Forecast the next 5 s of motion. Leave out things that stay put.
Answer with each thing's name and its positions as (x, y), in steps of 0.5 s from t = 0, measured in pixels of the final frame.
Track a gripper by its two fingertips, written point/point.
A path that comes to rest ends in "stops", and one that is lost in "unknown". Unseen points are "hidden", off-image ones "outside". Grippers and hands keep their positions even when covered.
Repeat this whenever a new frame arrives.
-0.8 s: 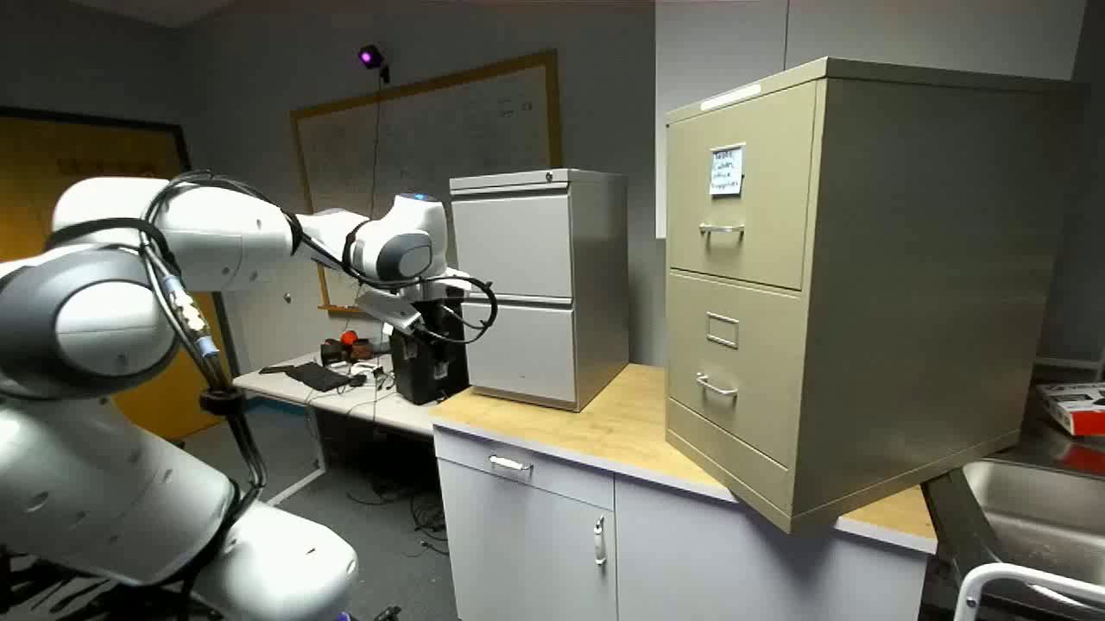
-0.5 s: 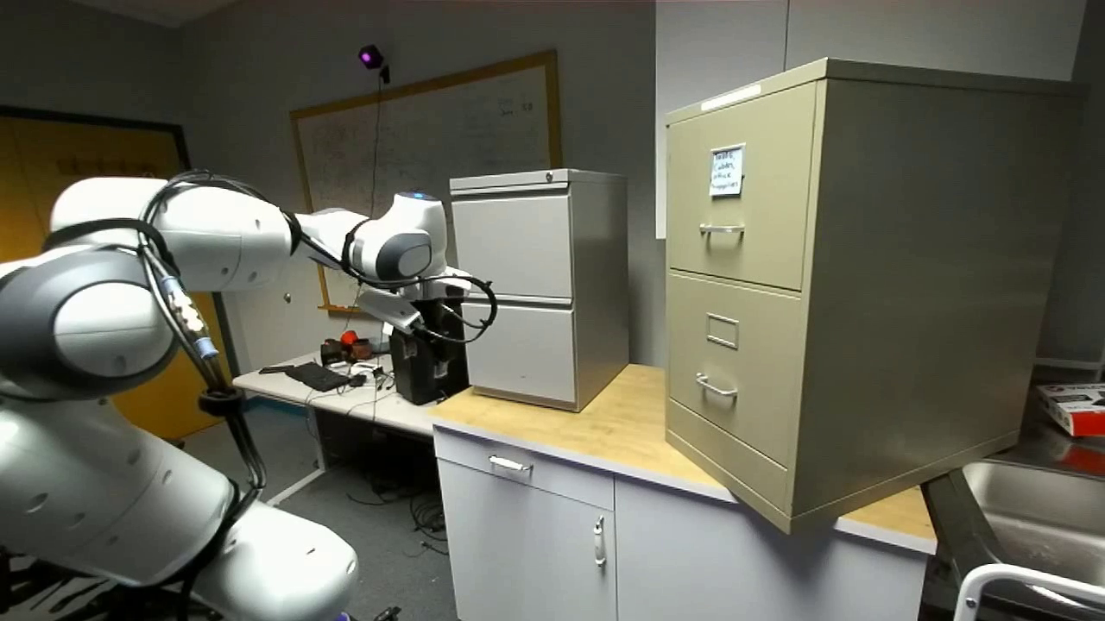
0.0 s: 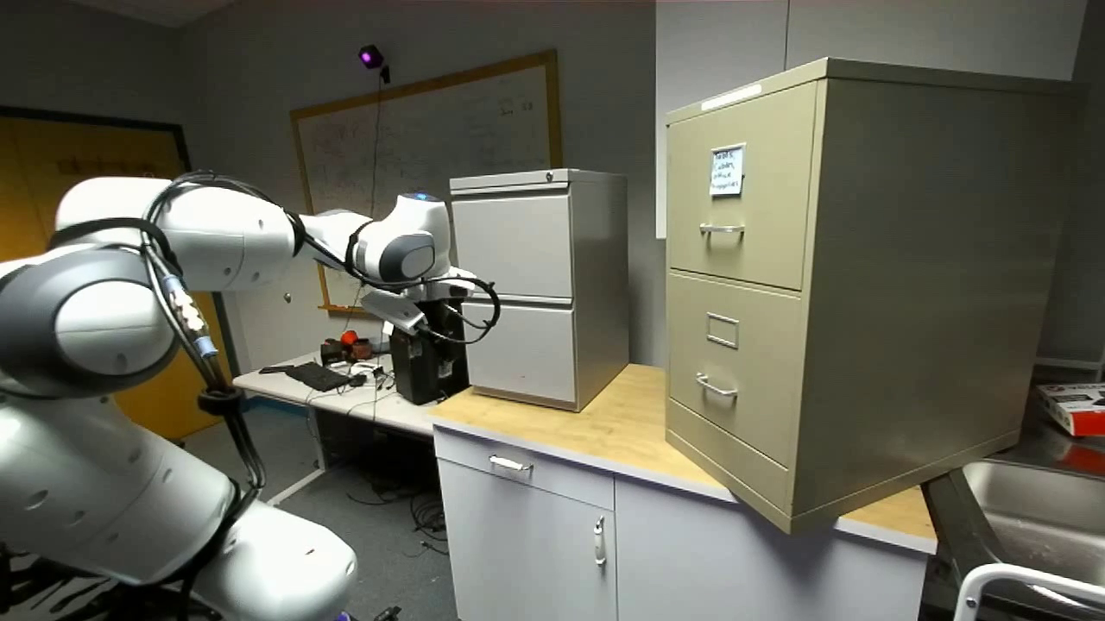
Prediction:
beige filing cabinet drawer: (734, 369) (734, 369) (734, 369) (734, 369) (734, 369) (734, 369) (734, 369) (734, 369) (731, 370) (721, 375) (711, 379)
gripper: (446, 371)/(418, 353) (510, 352)/(488, 329) (594, 345)/(580, 315) (657, 367)/(651, 331) (694, 401)/(699, 362) (705, 416)/(716, 378) (703, 419)/(709, 387) (707, 396)/(707, 385) (706, 396)/(706, 385) (700, 398)/(700, 387) (669, 407)/(668, 396)

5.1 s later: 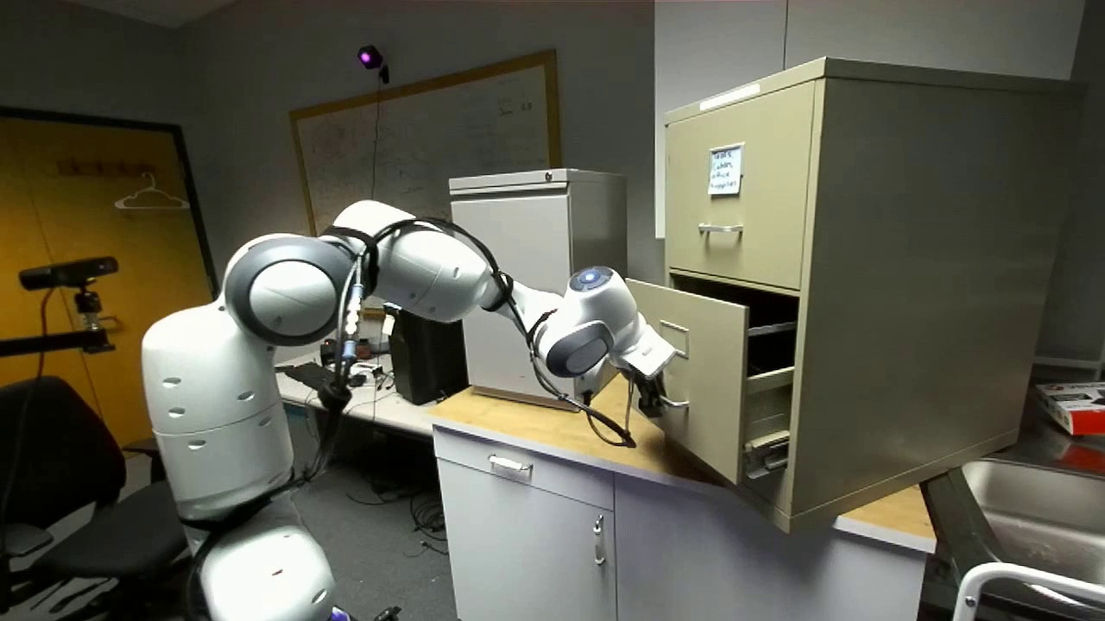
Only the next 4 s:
beige filing cabinet drawer: (710, 379) (691, 387) (672, 394) (663, 397) (661, 399) (658, 400) (656, 400) (653, 402) (648, 405)
gripper: (663, 409)/(663, 398) (617, 422)/(617, 410) (574, 432)/(575, 420) (563, 435)/(564, 422) (556, 437)/(557, 424) (554, 437)/(555, 424) (557, 453)/(554, 424) (550, 455)/(546, 423) (528, 414)/(522, 388)

